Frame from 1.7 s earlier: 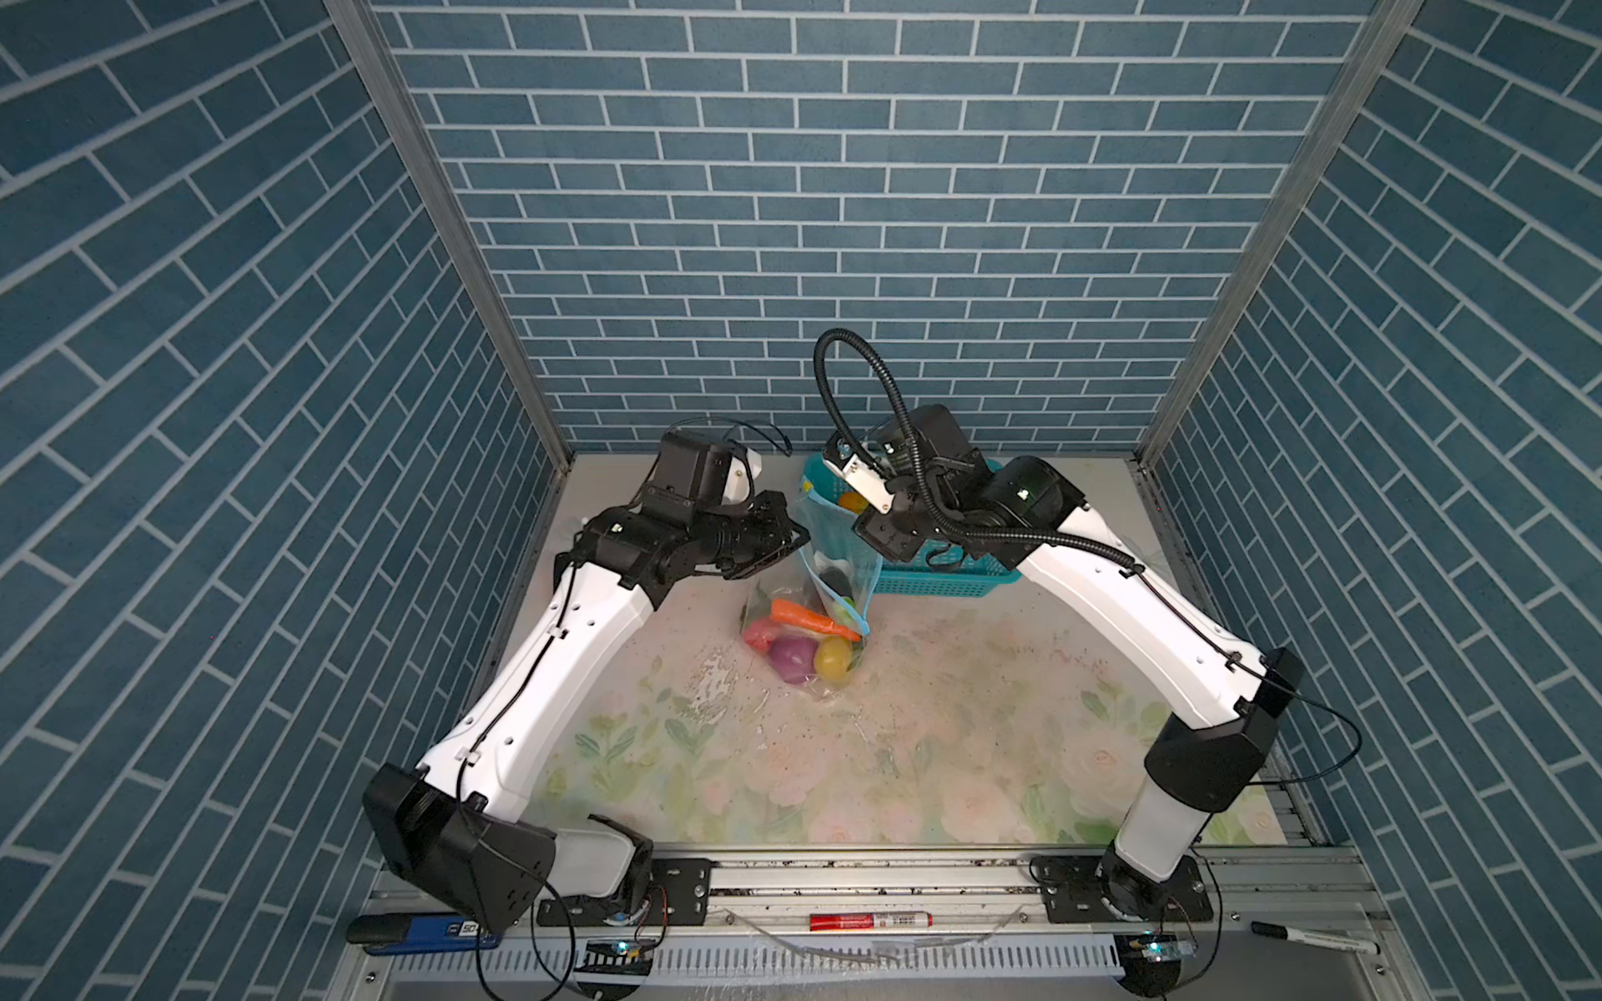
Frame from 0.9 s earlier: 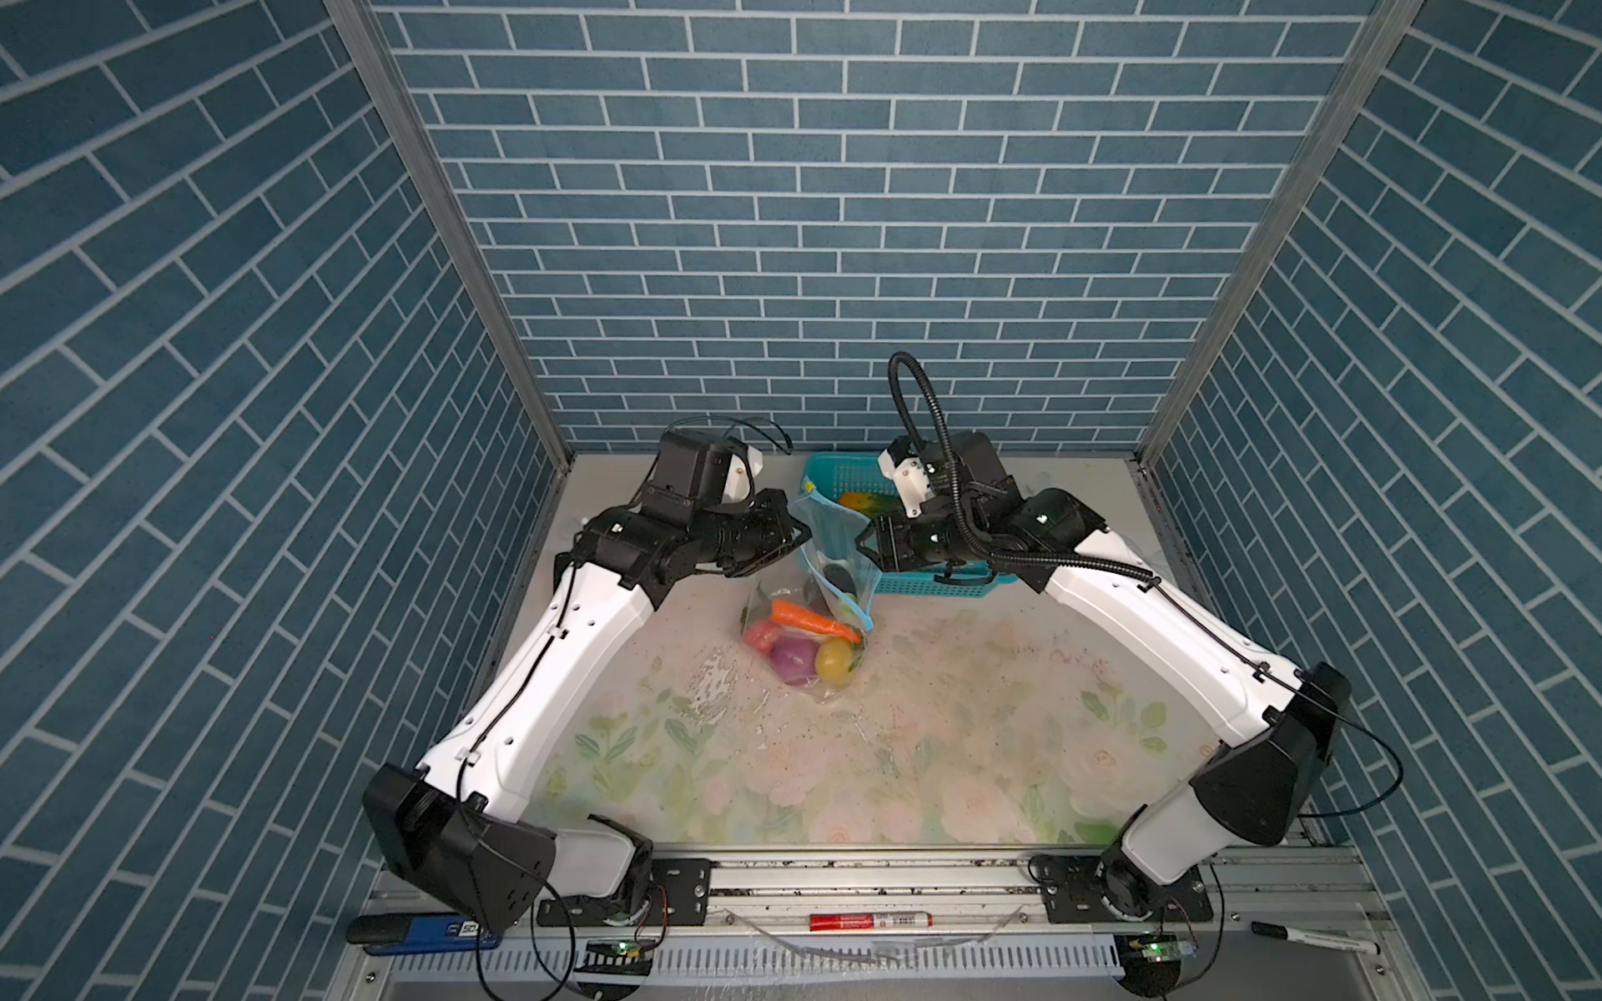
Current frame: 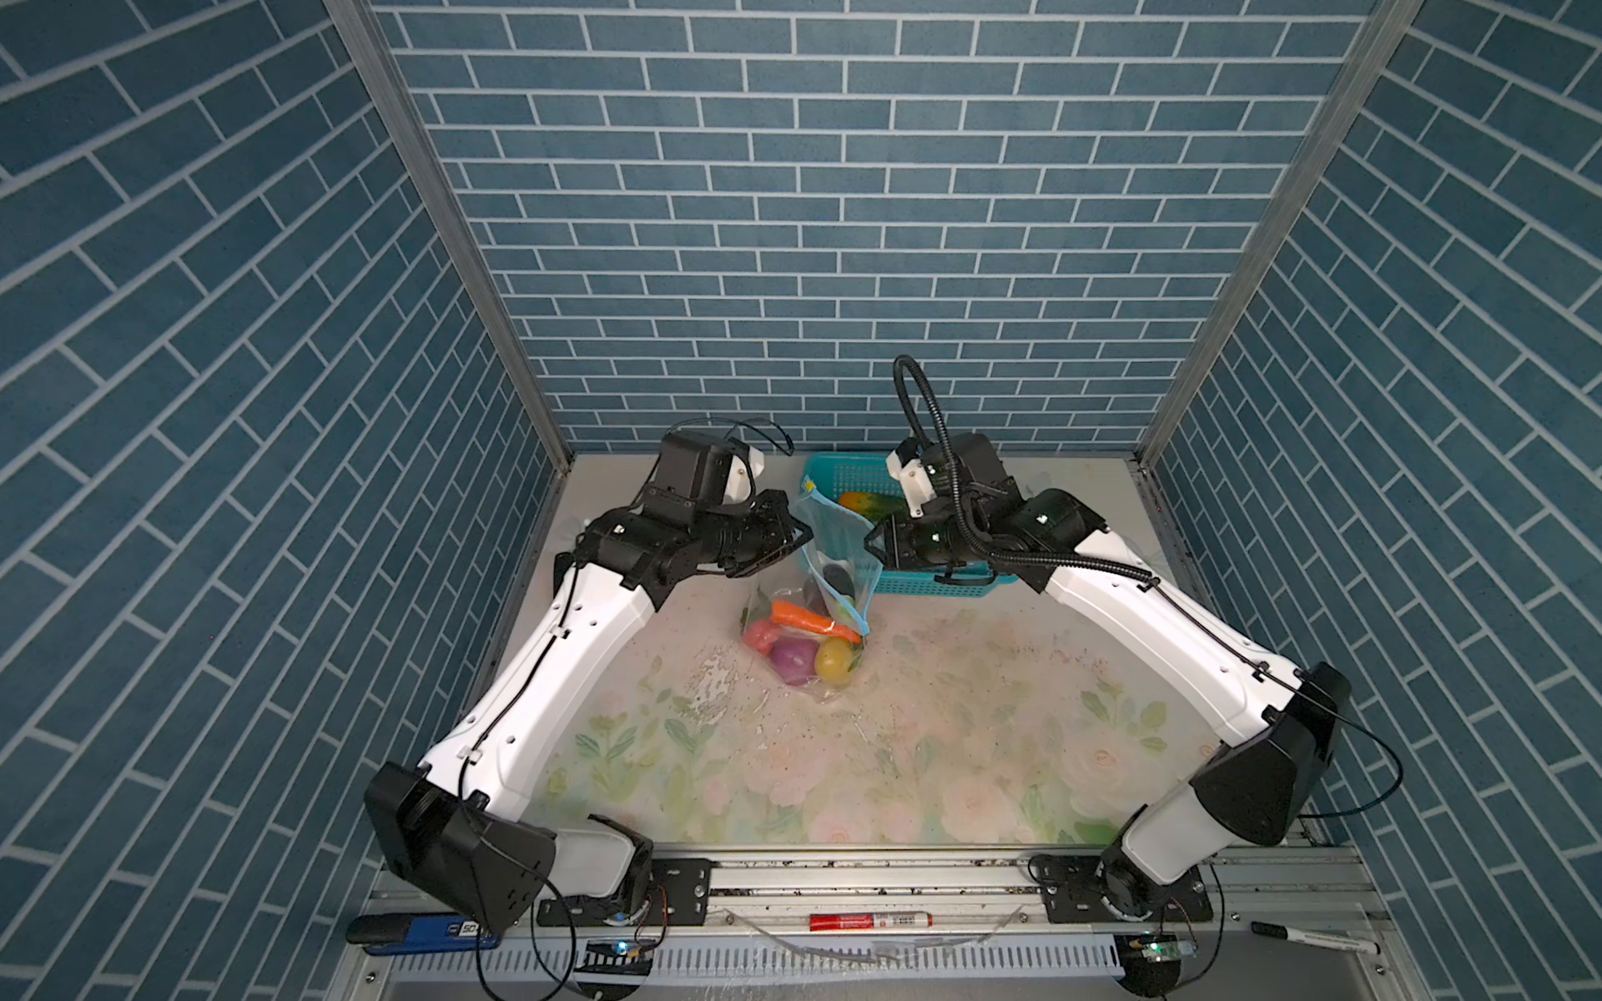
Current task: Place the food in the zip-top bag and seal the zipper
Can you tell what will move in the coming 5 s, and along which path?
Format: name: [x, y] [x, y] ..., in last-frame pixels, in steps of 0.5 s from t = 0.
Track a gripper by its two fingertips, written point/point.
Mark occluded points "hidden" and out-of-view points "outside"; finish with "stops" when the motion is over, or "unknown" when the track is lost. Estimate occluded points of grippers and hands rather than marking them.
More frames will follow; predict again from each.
dark toy eggplant: [838, 583] [838, 583] [838, 583] [834, 583] [799, 626] [809, 638] stops
right gripper: [866, 541]/[871, 548] [864, 536]/[868, 542] [862, 531]/[864, 537] [858, 509]/[860, 514] [852, 508]/[857, 515] [853, 489]/[866, 507] [889, 457]/[906, 476] [895, 470]/[912, 489] [886, 496]/[890, 516] [880, 501]/[872, 523] [876, 502]/[869, 523]

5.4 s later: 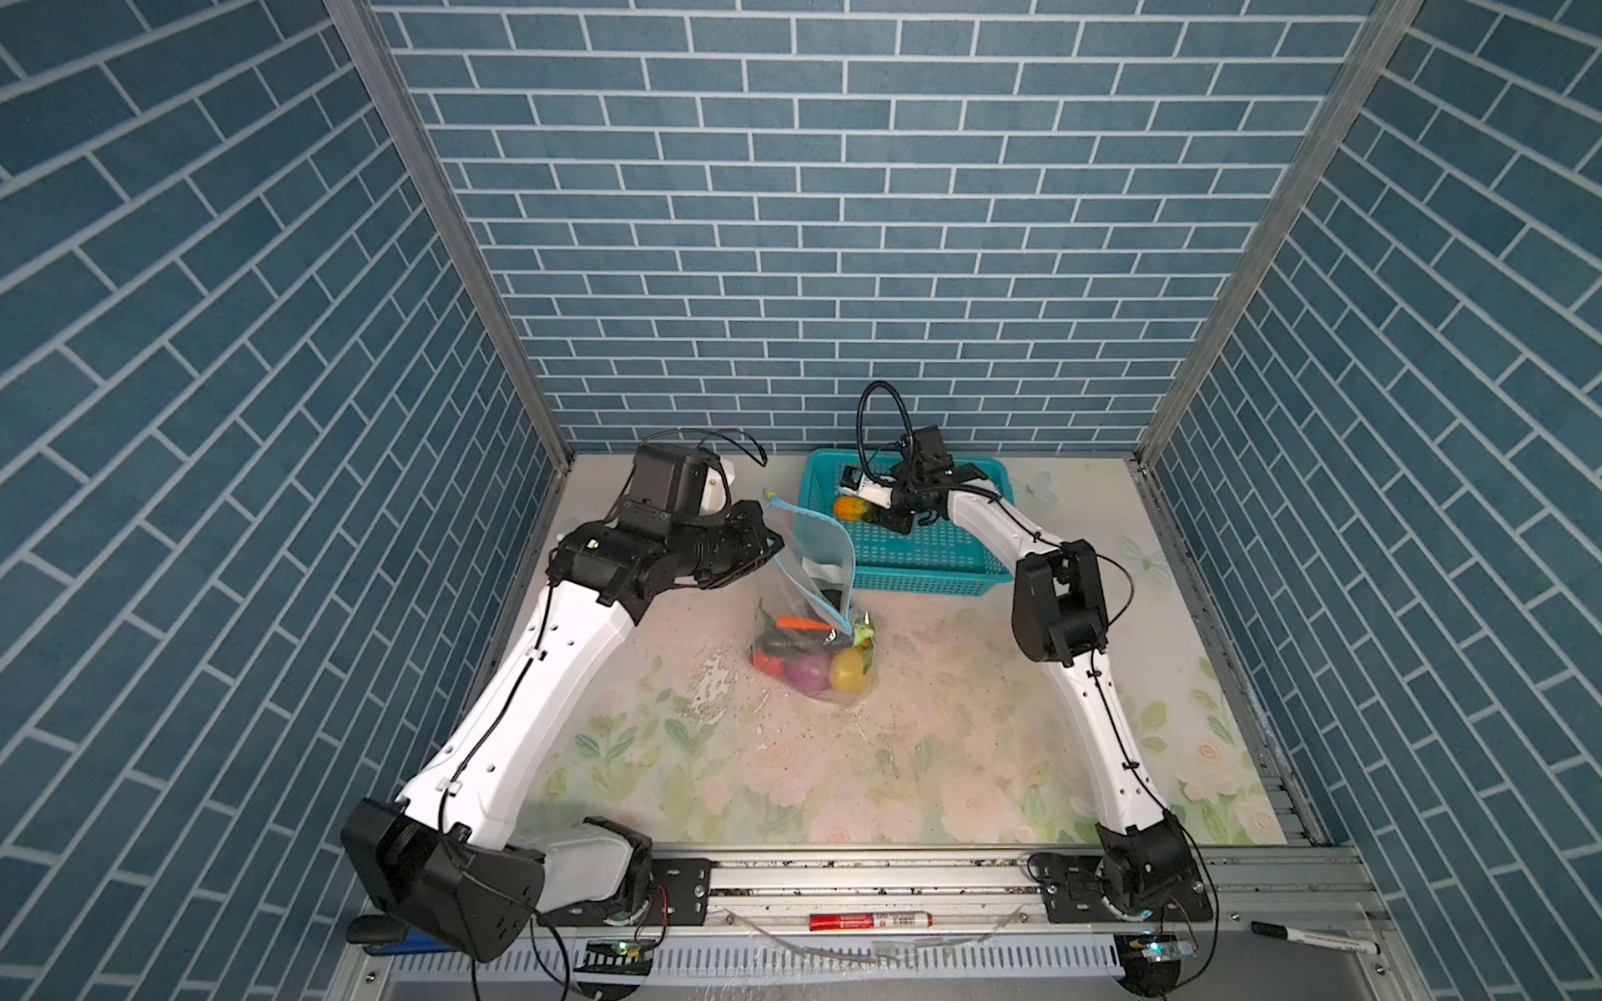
orange-green toy papaya: [866, 511] [884, 498] [904, 490] [909, 499] [896, 510] [867, 521] [836, 533] [824, 541] [826, 556] [824, 588] [806, 606]
right gripper: [874, 503]/[866, 523] [894, 492]/[883, 511] [914, 485]/[900, 503] [918, 494]/[904, 512] [904, 506]/[893, 526] [874, 516]/[864, 536] [843, 526]/[833, 546] [831, 533]/[821, 553] [825, 527]/[819, 550] [822, 525]/[823, 552] [858, 534]/[862, 558]

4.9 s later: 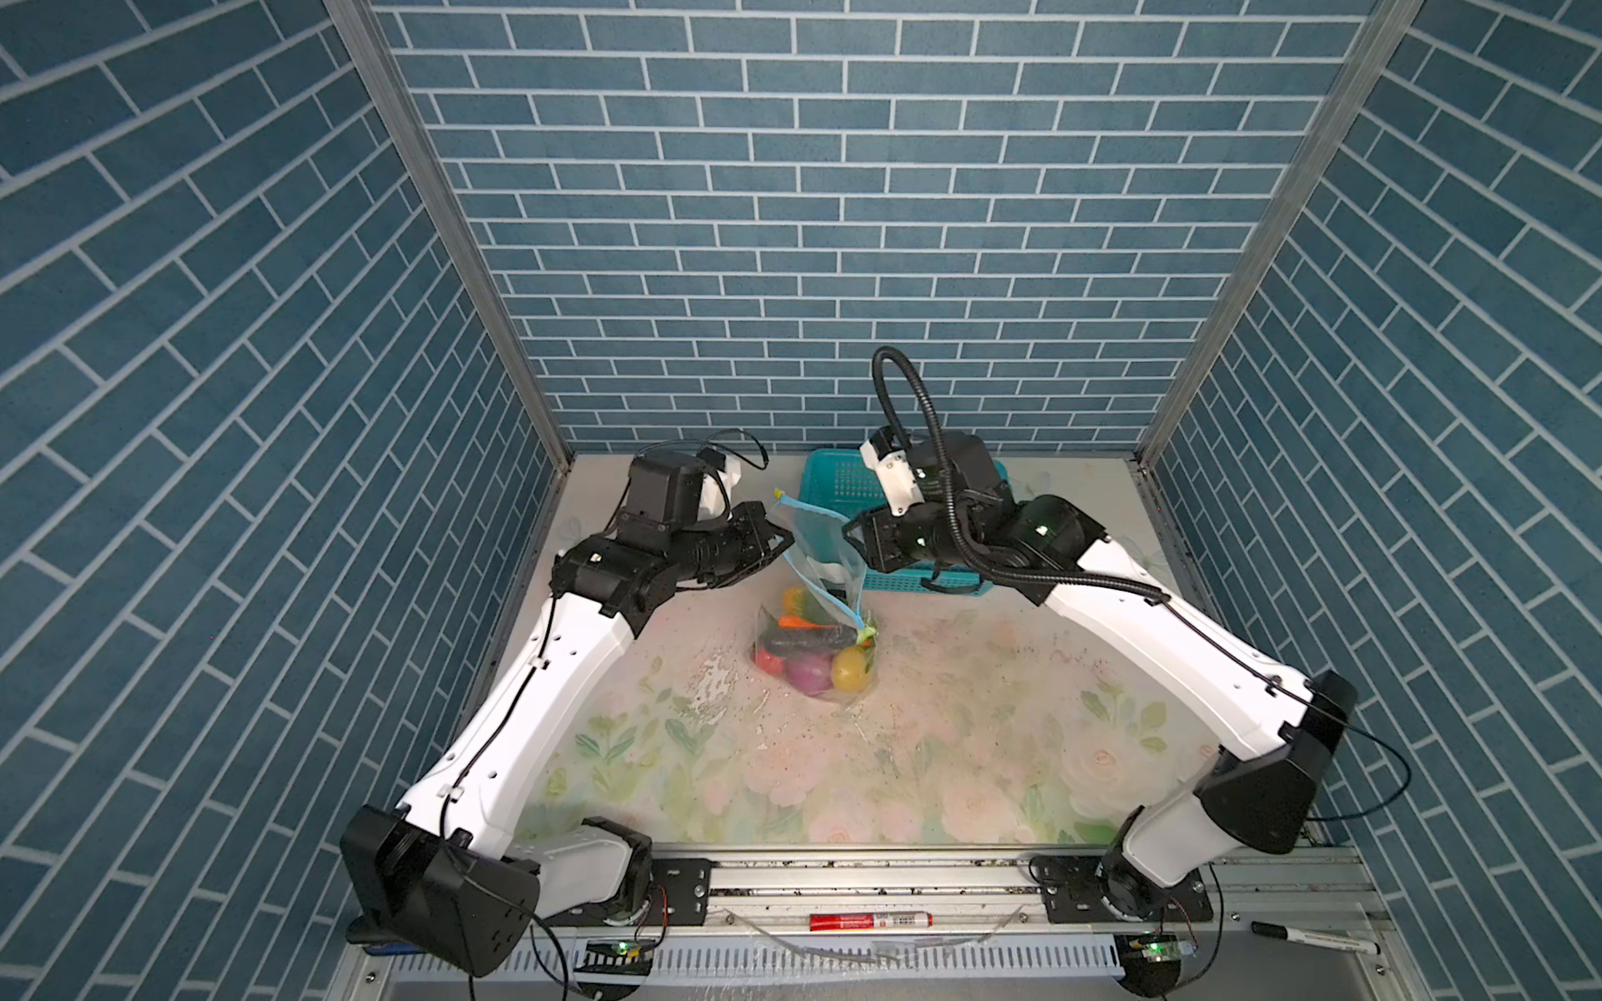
teal plastic basket: [911, 521] [911, 521] [911, 521] [906, 500] [904, 490] stops
right gripper: [846, 523]/[851, 548] [904, 578]/[906, 598] [884, 586]/[886, 603] [886, 561]/[889, 576] [881, 543]/[884, 561] [886, 543]/[893, 562] [879, 559]/[890, 578] [856, 598]/[868, 617] [833, 638]/[845, 655] [838, 628]/[848, 642] [849, 607]/[856, 617]

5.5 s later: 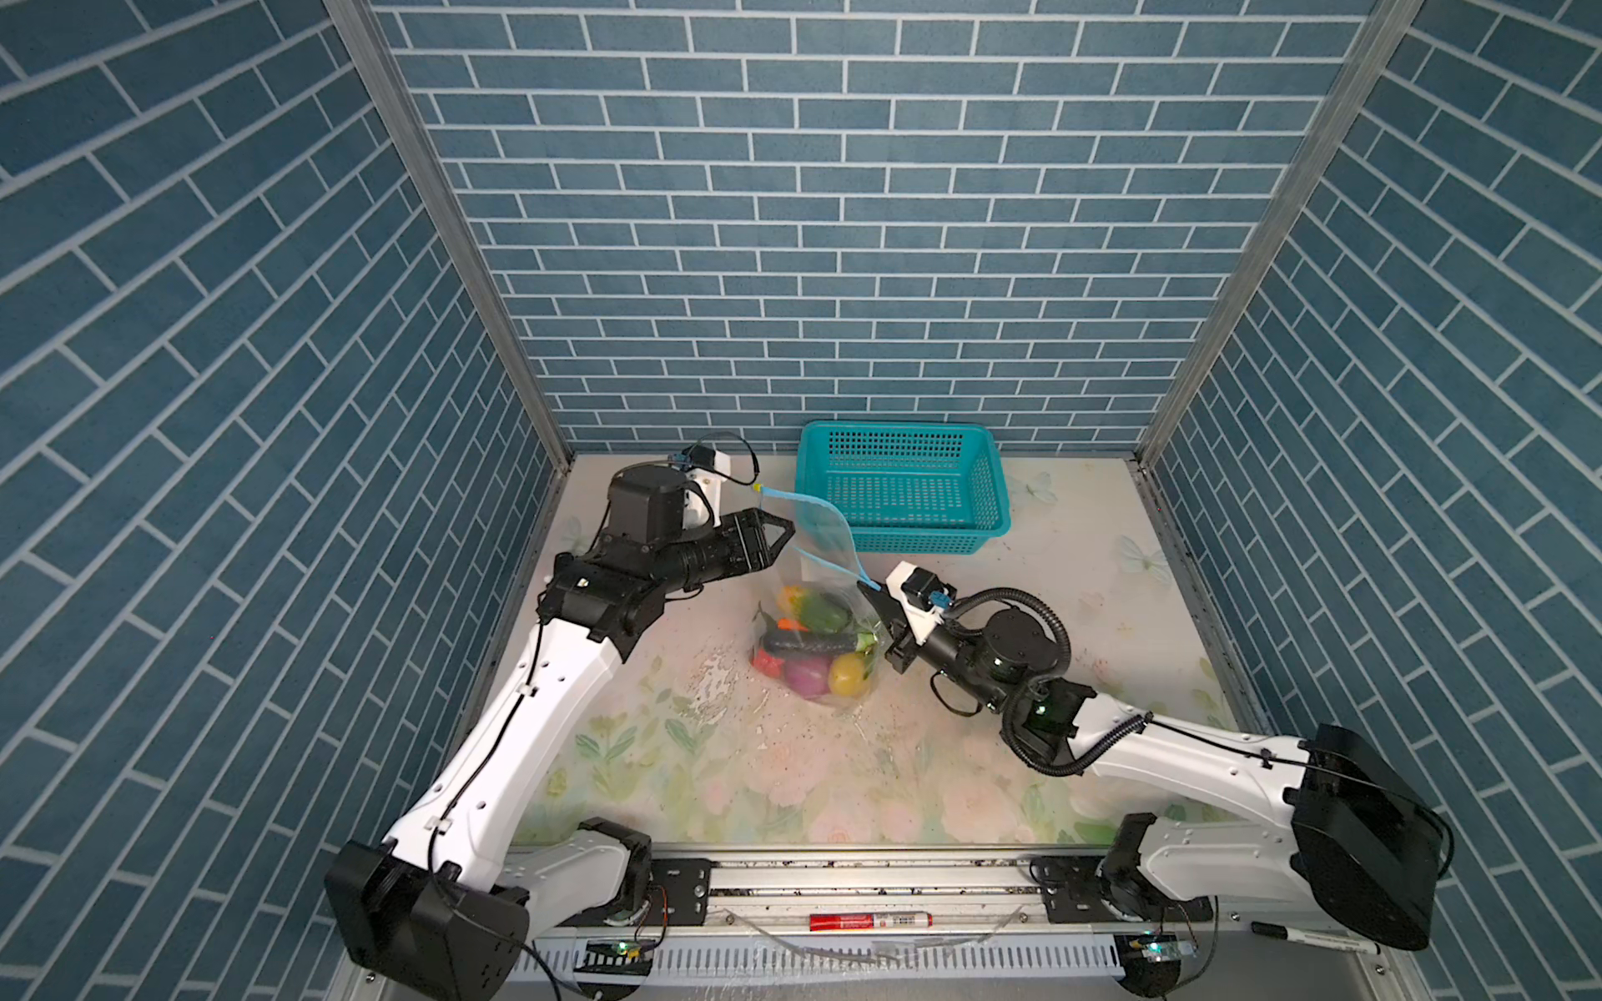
clear zip-top bag with blue zipper: [818, 598] [828, 592] [837, 586] [841, 583] [841, 583] [843, 581] [846, 568] [853, 562] [865, 596] [878, 604] [889, 615]
orange-green toy papaya: [813, 608] [820, 605] [826, 602] [829, 601] [829, 601] [831, 601] [830, 588] [833, 582] [845, 616] [856, 622] [863, 643]
dark toy eggplant: [809, 643] [819, 639] [829, 635] [834, 633] [834, 633] [836, 633] [838, 620] [850, 614] [873, 647] [888, 648] [893, 664]
orange toy carrot: [811, 628] [821, 625] [832, 622] [836, 621] [836, 621] [838, 621] [838, 607] [844, 599] [860, 634] [871, 639] hidden
purple toy onion: [806, 676] [817, 673] [829, 669] [835, 668] [836, 668] [838, 668] [843, 648] [858, 632] [880, 669] [894, 668] [900, 688]
yellow toy potato: [846, 673] [857, 670] [869, 667] [875, 666] [876, 666] [878, 664] [883, 643] [897, 624] [918, 653] [931, 649] [934, 666]
red toy vegetable: [768, 661] [779, 659] [789, 656] [795, 658] [796, 658] [798, 658] [803, 643] [820, 637] [843, 677] [858, 682] [869, 705]
left gripper: [791, 521]/[784, 543] [770, 512]/[773, 533] [749, 504]/[763, 522] [743, 482]/[760, 501] [756, 478]/[773, 498] [766, 486]/[771, 494] [767, 487]/[769, 492] [763, 500]/[765, 505] [767, 536]/[768, 541] [780, 559]/[780, 564] [795, 565]/[795, 570]
right gripper: [861, 586]/[864, 591] [883, 562]/[884, 567] [905, 538]/[905, 543] [914, 524]/[914, 529] [911, 521]/[911, 526] [913, 521]/[913, 526] [923, 515]/[923, 520] [940, 509]/[940, 514] [957, 518]/[957, 523] [969, 524]/[969, 529] [993, 522]/[979, 543]

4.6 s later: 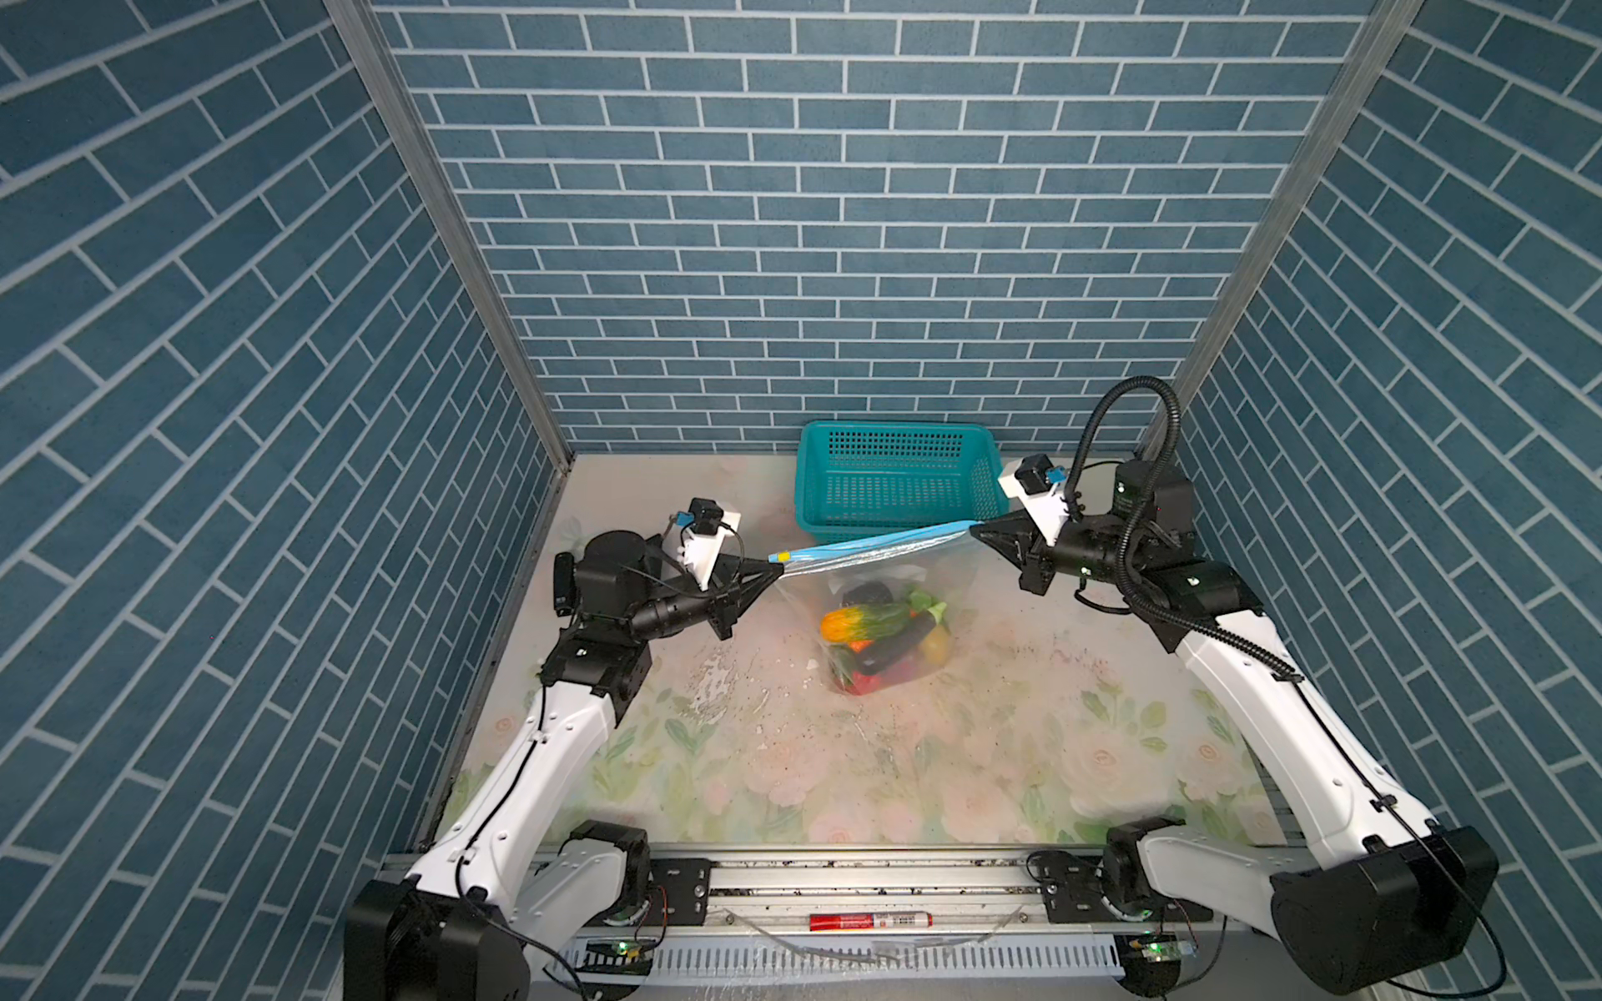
orange-green toy papaya: [859, 621] [864, 648] [859, 656] [851, 653] stops
purple toy onion: [896, 666] [901, 693] [896, 698] [884, 693] stops
yellow toy potato: [934, 646] [934, 671] [929, 671] [919, 673] stops
red toy vegetable: [861, 681] [871, 711] [866, 718] [854, 716] [848, 713] stops
left gripper: [784, 563]/[784, 568] [798, 566]/[798, 571] [811, 573]/[811, 578] stops
right gripper: [971, 526]/[971, 531] [999, 521]/[981, 546] [896, 508]/[894, 566] [834, 528]/[836, 573] [829, 539]/[832, 574] [824, 551]/[827, 575] [813, 557]/[818, 570] [811, 558]/[814, 566] [817, 557]/[819, 564] [824, 556]/[827, 562] [829, 554]/[832, 559]

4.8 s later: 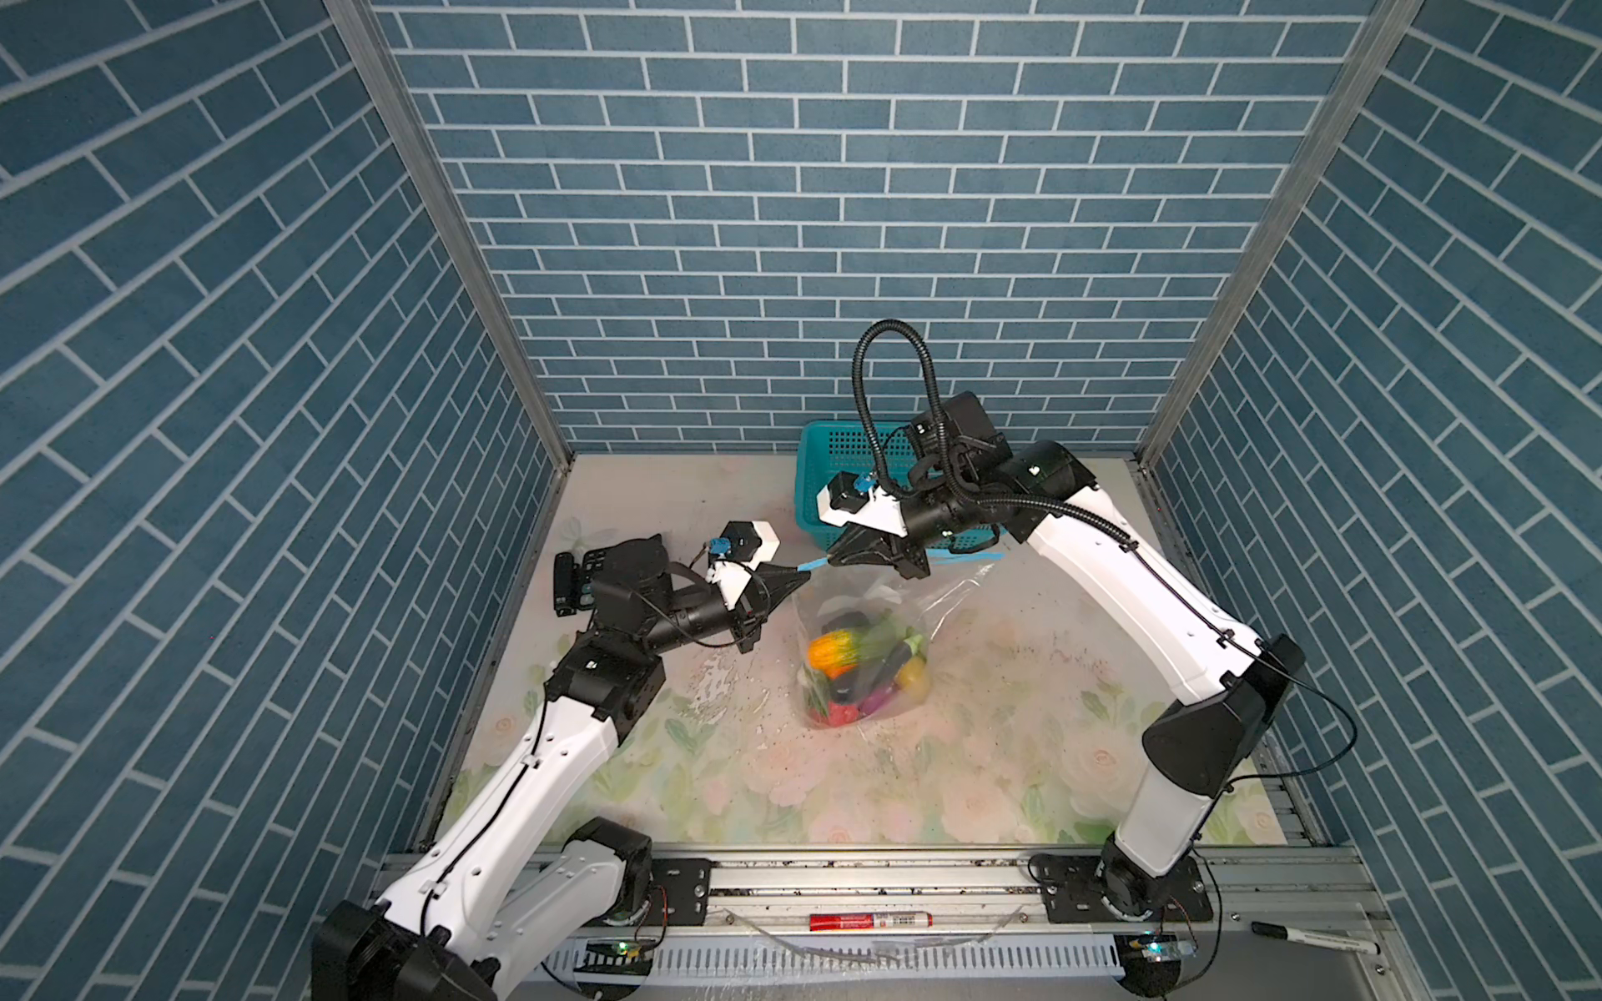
red toy vegetable: [838, 711] [837, 705] [836, 705] [837, 707] [838, 708] [838, 708] [838, 710] [838, 708] [831, 698] [832, 681] [839, 678]
left gripper: [811, 573]/[811, 578] [813, 559]/[822, 578] [818, 555]/[825, 571] [822, 556]/[824, 565] [823, 558]/[824, 563] [824, 558]/[824, 563] [822, 560]/[822, 565] [816, 556]/[816, 561] [804, 544]/[804, 549] [792, 535]/[792, 540] [783, 535]/[783, 540]
right gripper: [829, 556]/[831, 561] [830, 552]/[833, 557] [833, 552]/[835, 557] [834, 554]/[836, 561] [836, 555]/[836, 567] [836, 553]/[836, 566] [832, 555]/[834, 568] [834, 556]/[836, 563] [836, 548]/[838, 555] [849, 535]/[851, 542] [866, 527]/[869, 534]

